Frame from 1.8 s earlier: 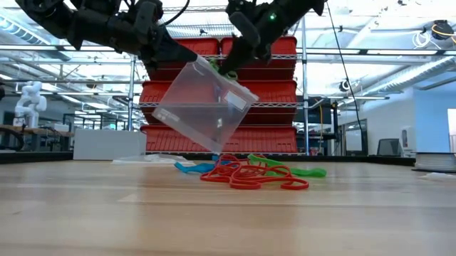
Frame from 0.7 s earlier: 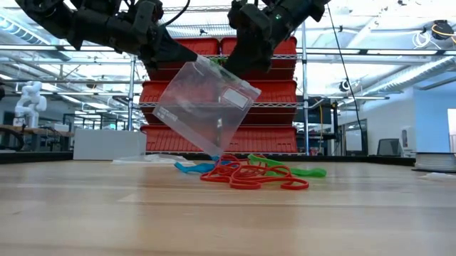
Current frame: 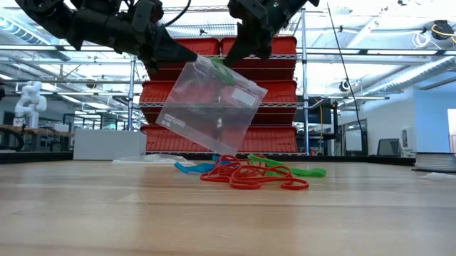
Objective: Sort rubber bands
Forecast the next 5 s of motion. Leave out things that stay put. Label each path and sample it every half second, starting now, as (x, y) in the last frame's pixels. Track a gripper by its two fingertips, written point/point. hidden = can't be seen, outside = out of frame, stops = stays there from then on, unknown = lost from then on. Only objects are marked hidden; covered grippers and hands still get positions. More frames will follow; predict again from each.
green rubber band: (223, 71) (224, 71) (223, 72) (223, 77) (223, 84) (224, 84) (219, 98) (216, 110) (217, 114) (221, 116) (227, 123)
robot's left gripper: (196, 57)/(196, 57) (196, 56)/(196, 56) (196, 56)/(196, 56) (196, 57)/(196, 57) (196, 55)/(196, 55) (196, 56)/(196, 56) (196, 56)/(196, 56) (196, 57)/(196, 57) (196, 56)/(196, 56) (196, 57)/(196, 57) (205, 60)/(205, 60)
robot's right gripper: (225, 64)/(225, 64) (233, 65)/(233, 65) (215, 51)/(216, 55) (214, 60)/(215, 61) (224, 71)/(224, 71) (223, 70)/(223, 70) (223, 68)/(224, 71) (256, 49)/(256, 55) (265, 77)/(266, 83) (256, 84)/(256, 84) (250, 69)/(250, 69)

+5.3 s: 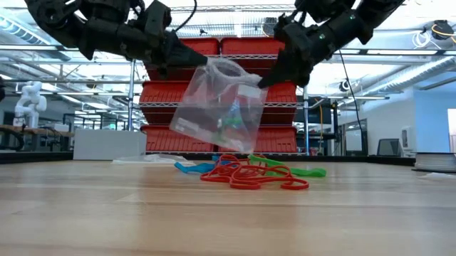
clear plastic zip bag: (221, 105) (222, 114) (225, 110) (224, 111) (224, 111) stops
green rubber band: (230, 127) (232, 133) (227, 138) (227, 139) (226, 139) (226, 141) (225, 144) stops
green rubber band: (296, 169) (296, 169) (296, 169) (296, 169) (287, 159) (282, 149) (290, 141) (304, 169) (305, 171) (292, 150) (260, 97)
green rubber band: (273, 166) (273, 166) (273, 166) (273, 166) (276, 169) (279, 171) stops
robot's left gripper: (207, 60)/(207, 60) (210, 74)/(210, 74) (207, 64)/(207, 64) (207, 65)/(207, 65) (207, 66)/(207, 66) (206, 67)/(206, 67) stops
robot's right gripper: (258, 84)/(258, 84) (255, 88)/(255, 89) (286, 86)/(285, 96) (280, 137)/(278, 140) (280, 169)/(279, 169) (274, 127)/(274, 128) (279, 103)/(279, 105) (299, 122)/(299, 129) (305, 162)/(309, 167) (308, 172)/(308, 172) (259, 83)/(259, 83)

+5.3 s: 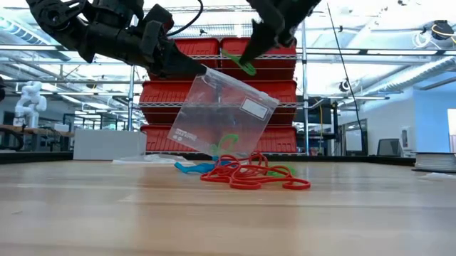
clear plastic zip bag: (223, 114) (219, 115) (217, 116) (222, 114) (221, 101) (220, 89) (220, 81) (220, 82) (221, 83) (221, 86) (220, 88)
green rubber band: (225, 145) (220, 145) (217, 144) (222, 143) (221, 129) (220, 114) (219, 105) (217, 108) (215, 111) (213, 113) (213, 115)
green rubber band: (239, 62) (237, 82) (237, 100) (238, 111) (236, 109) (235, 108) (233, 107) (233, 109) (232, 110) (232, 112) (232, 115)
robot's left gripper: (205, 71)/(205, 71) (205, 71)/(205, 71) (205, 71)/(205, 71) (206, 68)/(206, 68) (192, 50)/(192, 50) (190, 42)/(190, 42) (190, 42)/(190, 42) (190, 46)/(190, 46) (190, 45)/(190, 45) (191, 48)/(191, 48) (191, 49)/(191, 49)
robot's right gripper: (241, 63)/(241, 63) (236, 87)/(236, 87) (229, 80)/(233, 81) (249, 77)/(252, 79) (270, 61)/(273, 65) (255, 55)/(258, 59) (250, 53)/(250, 53) (288, 53)/(291, 60) (296, 133)/(295, 136) (299, 170)/(297, 169) (294, 162)/(294, 162)

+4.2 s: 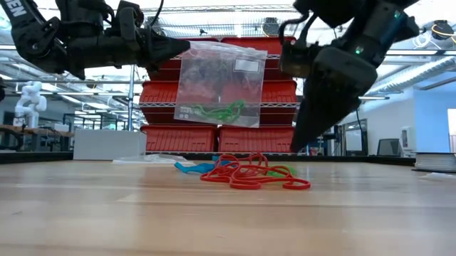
green rubber band: (232, 111) (232, 113) (232, 115) (232, 115) (232, 116) (231, 116) (231, 119) stops
green rubber band: (281, 171) (281, 171) (281, 171) (281, 171) (281, 171) (283, 169) (290, 148) (248, 56) (222, 35) (217, 38) (219, 38)
robot's right gripper: (294, 150)/(293, 151) (297, 173)/(296, 172) (294, 159)/(294, 159) (293, 166)/(292, 165) (293, 166)/(292, 165) (293, 174)/(291, 173) (292, 134)/(292, 134) (235, 22)/(235, 23) (213, 29)/(213, 29) (212, 21)/(212, 21) (215, 26)/(215, 26)

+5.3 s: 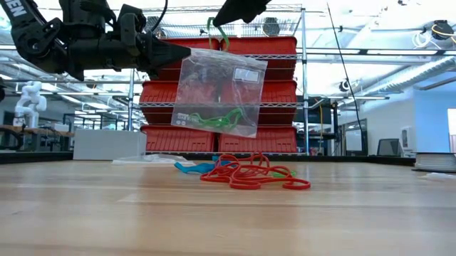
clear plastic zip bag: (219, 92) (219, 92) (217, 93) (217, 95) (216, 96) (216, 96) (217, 95) (217, 95) (220, 79) (224, 82) (225, 84)
green rubber band: (212, 120) (211, 120) (209, 121) (209, 122) (208, 123) (208, 124) (210, 124) (212, 124) (215, 108) (217, 111) (219, 113)
green rubber band: (230, 120) (230, 120) (228, 121) (228, 123) (227, 125) (227, 125) (228, 125) (230, 124) (234, 107) (238, 110) (238, 113)
green rubber band: (218, 37) (219, 39) (219, 47) (219, 51) (221, 54) (222, 67) (222, 84) (222, 102) (217, 96) (220, 100) (221, 103)
robot's left gripper: (191, 52)/(191, 52) (191, 52)/(191, 52) (191, 53)/(191, 53) (191, 55)/(191, 55) (191, 55)/(191, 55) (191, 53)/(191, 53) (191, 53)/(191, 53) (191, 53)/(191, 53) (189, 38)/(189, 38) (192, 42)/(192, 42) (193, 44)/(193, 44)
robot's right gripper: (214, 22)/(214, 22) (214, 22)/(214, 22) (220, 39)/(220, 39) (217, 52)/(217, 52) (222, 55)/(222, 55) (223, 62)/(223, 62) (220, 65)/(220, 67) (222, 24)/(222, 30) (265, 36)/(263, 46) (282, 123)/(285, 133) (268, 170)/(275, 172)

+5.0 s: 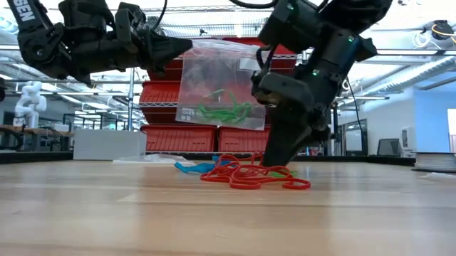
clear plastic zip bag: (225, 84) (224, 84) (224, 85) (220, 89) (215, 91) (221, 90) (223, 91) (221, 99) stops
green rubber band: (219, 113) (218, 114) (218, 114) (213, 116) (207, 118) (213, 118) (217, 120) (215, 127) stops
green rubber band: (238, 113) (238, 114) (237, 114) (232, 118) (226, 122) (232, 119) (237, 119) (234, 127) stops
green rubber band: (221, 103) (220, 103) (220, 104) (214, 106) (208, 107) (212, 107) (218, 109) (215, 115) stops
green rubber band: (281, 174) (279, 158) (280, 156) (283, 169) (283, 166) (280, 145) (259, 70) (236, 54) (229, 48) (227, 50) (227, 59)
robot's left gripper: (193, 44)/(193, 44) (193, 44)/(193, 44) (193, 46)/(193, 46) (193, 46)/(193, 46) (193, 47)/(193, 47) (193, 47)/(193, 47) (194, 51)/(194, 51) (194, 58)/(194, 58) stops
robot's right gripper: (268, 170)/(275, 172) (286, 156)/(286, 157) (277, 136)/(281, 138) (282, 153)/(294, 153) (282, 170)/(292, 170) (277, 134)/(277, 134) (251, 45)/(251, 45) (232, 33)/(232, 33) (230, 31)/(230, 31) (231, 36)/(231, 36) (227, 44)/(227, 44)

